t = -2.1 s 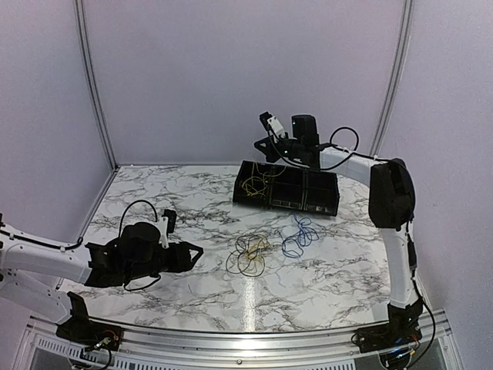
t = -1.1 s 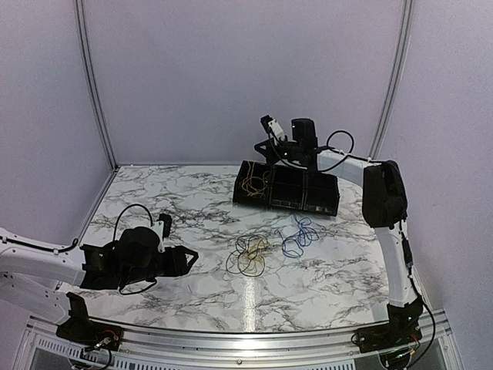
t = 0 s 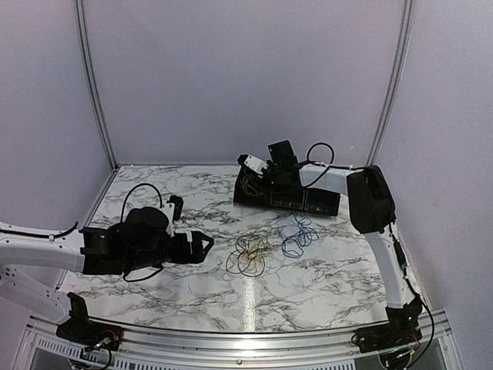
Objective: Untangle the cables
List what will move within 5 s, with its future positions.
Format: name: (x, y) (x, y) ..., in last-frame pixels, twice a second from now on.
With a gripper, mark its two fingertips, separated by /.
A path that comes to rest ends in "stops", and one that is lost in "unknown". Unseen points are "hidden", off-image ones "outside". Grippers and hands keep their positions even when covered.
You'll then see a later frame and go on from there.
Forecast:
yellow cable: (250, 254) (250, 254) (250, 254) (250, 254) (250, 254) (250, 254) (250, 254) (249, 248) (249, 227) (248, 228) (247, 215)
black cable: (249, 255) (249, 255) (249, 255) (249, 255) (249, 255) (249, 255) (249, 255) (251, 254) (260, 250) stops
black cable: (243, 257) (243, 257) (243, 257) (243, 257) (243, 257) (243, 257) (243, 257) (245, 256) (251, 249) (250, 249) (246, 242)
robot's left gripper: (185, 241)/(213, 242) (197, 228)/(227, 237) (194, 220)/(227, 226) (231, 237)/(244, 241) (249, 240)/(261, 247) (241, 238)/(253, 249) (247, 244)/(254, 251) (251, 230)/(251, 230) (254, 203)/(255, 203) (254, 203)/(255, 203) (251, 199)/(256, 203)
robot's right gripper: (251, 183)/(254, 177) (260, 164)/(267, 150) (274, 188)/(278, 174) (289, 232)/(290, 222) (292, 232)/(293, 221) (294, 229)/(296, 218) (294, 231)/(295, 220) (287, 218)/(289, 205) (261, 190)/(263, 174) (262, 201)/(260, 186) (255, 190)/(255, 189)

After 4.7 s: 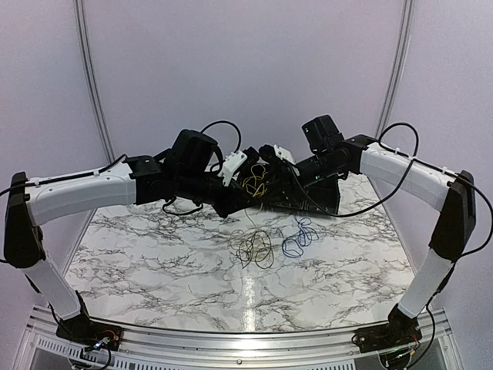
yellow cable: (248, 228) (247, 208) (242, 147) (242, 130) (246, 149) (250, 173) (253, 181) stops
black cable: (250, 249) (244, 239) (237, 256) (234, 262) stops
robot's left gripper: (254, 202)/(254, 203) (247, 210)/(254, 214) (257, 226)/(260, 227) (233, 234)/(241, 236) (201, 228)/(211, 229) (180, 221)/(191, 220) (174, 221)/(185, 220) (173, 223)/(185, 221) (176, 228)/(188, 227) (194, 225)/(207, 227) (215, 237)/(226, 239)
robot's right gripper: (260, 200)/(258, 188) (255, 174)/(255, 174) (261, 85)/(261, 85) (259, 82)/(259, 82) (254, 113)/(254, 113) (254, 140)/(254, 139) (258, 161)/(259, 161) (258, 163)/(258, 163) (261, 176)/(264, 172) (273, 161)/(280, 147) (272, 229)/(271, 218)

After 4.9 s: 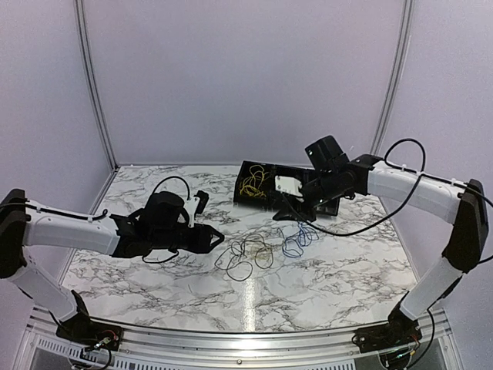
yellow cable: (260, 252) (260, 252) (260, 252) (260, 251) (254, 225) (252, 195) (240, 142) (245, 131) (252, 137) (249, 160) (252, 174)
black cable: (256, 251) (256, 251) (256, 251) (257, 250) (253, 233) (251, 222) (246, 221) (241, 226) (237, 230) stops
robot's left gripper: (212, 236)/(223, 238) (212, 249)/(227, 250) (210, 247)/(223, 247) (212, 246)/(225, 246) (218, 238)/(232, 240) (232, 189)/(253, 190) (250, 210)/(255, 208) (246, 231)/(253, 229) (237, 209)/(247, 207) (202, 199)/(213, 197) (180, 207)/(192, 204)
robot's right gripper: (275, 217)/(275, 205) (262, 258)/(260, 246) (257, 249)/(256, 238) (258, 249)/(258, 243) (253, 228)/(253, 228) (242, 184)/(242, 183) (234, 119)/(234, 119) (253, 74)/(253, 74) (255, 114)/(255, 114) (250, 142)/(250, 142) (251, 162)/(251, 162)

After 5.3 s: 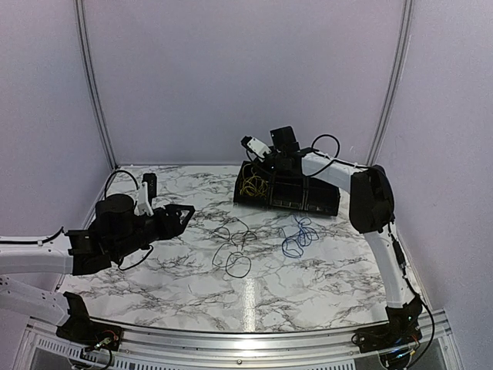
black cable: (234, 230) (234, 230) (234, 230) (234, 230) (236, 227) (249, 213) (253, 214) (260, 195) (268, 161) (278, 155) (287, 175)
robot's left gripper: (180, 212)/(193, 209) (170, 222)/(189, 215) (188, 235)/(207, 230) (229, 210)/(246, 213) (229, 222)/(236, 226) (237, 200)/(237, 200) (255, 194)/(255, 194) (247, 203)/(252, 206) (249, 233)/(249, 233) (222, 239)/(227, 240) (205, 231)/(211, 232)
robot's right gripper: (254, 165)/(254, 165) (255, 173)/(261, 165) (268, 158)/(275, 147) (277, 213)/(279, 200) (286, 211)/(289, 197) (279, 204)/(282, 188) (262, 200)/(266, 184) (260, 174)/(260, 174) (269, 126)/(269, 126) (281, 139)/(281, 139) (296, 164)/(296, 164)

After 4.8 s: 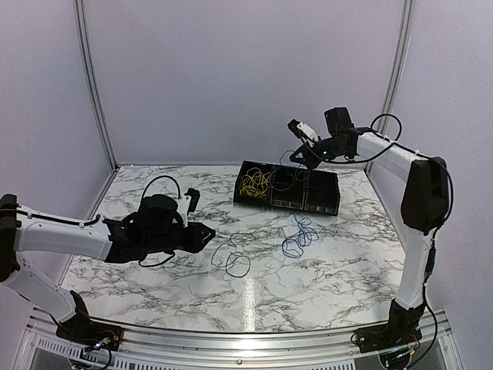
black cable: (287, 173) (287, 179) (287, 185) stops
black cable: (233, 257) (233, 257) (233, 257) (233, 257) (233, 257) (233, 257) (232, 259) (231, 260) (234, 259) (242, 248) (252, 241)
robot's left gripper: (209, 233)/(214, 233) (202, 232)/(209, 233) (196, 232)/(204, 232) (199, 235)/(208, 236) (206, 242)/(217, 243) (224, 241)/(235, 244) (227, 245)/(235, 251) (229, 247)/(235, 253) (228, 247)/(228, 247) (239, 213)/(239, 213) (250, 203)/(250, 203)
robot's right gripper: (292, 159)/(292, 159) (291, 167)/(291, 167) (284, 176)/(284, 176) (287, 177)/(292, 171) (291, 179)/(297, 170) (279, 219)/(283, 206) (281, 219)/(284, 207) (281, 220)/(284, 207) (280, 220)/(283, 208) (271, 206)/(273, 192) (259, 207)/(258, 190)

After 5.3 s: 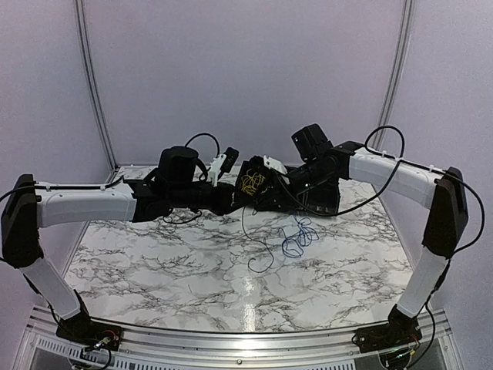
black cable: (257, 240) (253, 235) (250, 219) (257, 149) (279, 138) (297, 129) (295, 132) (293, 136) (291, 143) (286, 162) (283, 174)
robot's left gripper: (251, 200)/(252, 200) (248, 196)/(255, 198) (247, 217)/(249, 218) (246, 240)/(247, 240) (230, 250)/(235, 250) (224, 248)/(232, 249) (224, 246)/(232, 247) (220, 249)/(229, 249) stops
robot's right gripper: (255, 209)/(255, 197) (253, 200)/(253, 199) (257, 186)/(257, 186) (280, 98)/(280, 98) (294, 100)/(294, 100) (305, 89)/(305, 89) (306, 109)/(306, 109) (306, 110)/(307, 110) (308, 99)/(309, 99) (306, 124)/(306, 124) (300, 149)/(300, 149)

